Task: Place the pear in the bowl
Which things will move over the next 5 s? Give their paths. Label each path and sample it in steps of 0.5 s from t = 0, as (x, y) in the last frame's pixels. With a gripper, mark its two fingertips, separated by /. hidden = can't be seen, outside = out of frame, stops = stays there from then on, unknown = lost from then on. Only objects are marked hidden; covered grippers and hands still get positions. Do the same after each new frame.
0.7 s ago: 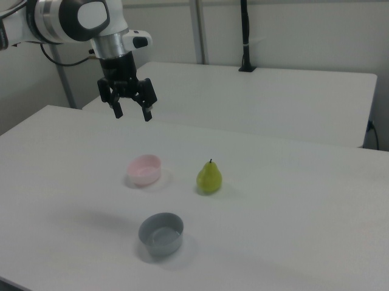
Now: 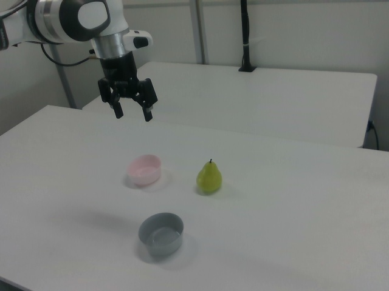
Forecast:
green pear: (209, 178) (209, 178) (209, 178) (209, 178) (209, 178) (209, 178) (207, 170) (205, 158) (202, 146) (179, 137) (149, 129)
gripper: (149, 120)/(122, 118) (162, 124)/(135, 122) (184, 136)/(157, 134) (205, 152)/(179, 149) (219, 167)/(194, 164) (222, 177)/(197, 174) (220, 179)/(201, 176) (219, 170)/(201, 167) (213, 147)/(194, 145) (195, 139)/(175, 137) (158, 130)/(141, 128)

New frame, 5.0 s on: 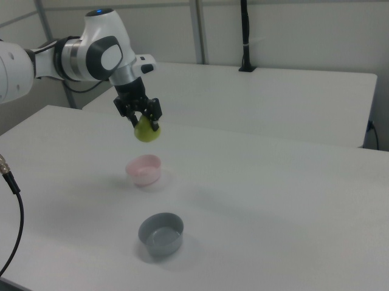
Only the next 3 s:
green pear: (147, 128) (143, 140) (140, 151) (140, 157) (140, 164) stops
gripper: (157, 130)/(139, 128) (149, 136)/(131, 134) (150, 154)/(133, 152) (152, 162)/(136, 160) (153, 162)/(135, 160) (153, 156)/(131, 153) (144, 133)/(121, 129)

